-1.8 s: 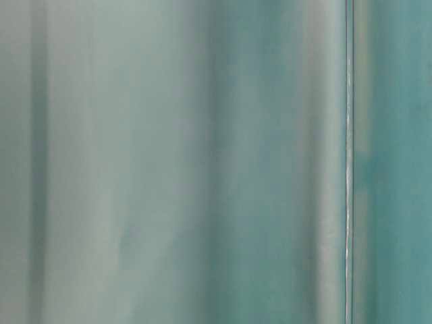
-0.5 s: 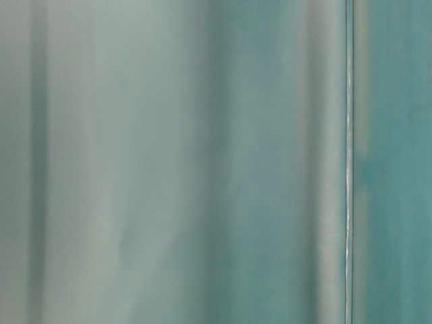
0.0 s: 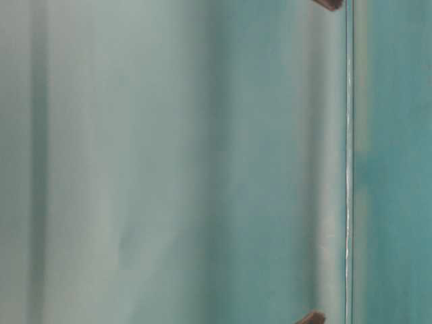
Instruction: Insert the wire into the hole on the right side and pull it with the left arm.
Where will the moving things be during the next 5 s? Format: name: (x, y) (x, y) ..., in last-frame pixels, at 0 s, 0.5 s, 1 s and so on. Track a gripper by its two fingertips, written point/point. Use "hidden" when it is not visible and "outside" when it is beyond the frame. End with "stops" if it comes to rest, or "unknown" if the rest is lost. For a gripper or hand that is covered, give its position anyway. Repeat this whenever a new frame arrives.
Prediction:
thin white wire: hidden hidden hidden hidden hidden hidden hidden hidden (396, 88) (387, 84) (372, 78)
left gripper: (320, 315)/(347, 323) (353, 292)/(379, 307) (356, 289)/(383, 305) (358, 288)/(385, 304) (358, 288)/(385, 304) (358, 288)/(385, 304) (358, 288)/(385, 304) (358, 288)/(385, 304) (358, 288)/(385, 304) (353, 286)/(380, 304) (345, 282)/(372, 305)
right gripper: (336, 7)/(369, 0) (393, 44)/(426, 22) outside outside outside outside outside outside (390, 94)/(398, 89) (381, 91)/(389, 86) (367, 85)/(375, 80)

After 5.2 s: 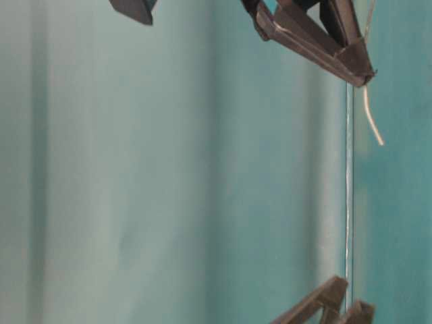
thin white wire: (366, 76) (369, 67) (415, 66) hidden hidden hidden hidden hidden hidden hidden hidden
left gripper: (342, 280)/(369, 305) (373, 288)/(401, 323) (428, 279)/(431, 314) outside outside outside outside outside outside outside outside
right gripper: (361, 83)/(370, 78) (366, 58)/(375, 52) (413, 34)/(424, 27) outside outside outside outside outside outside outside outside

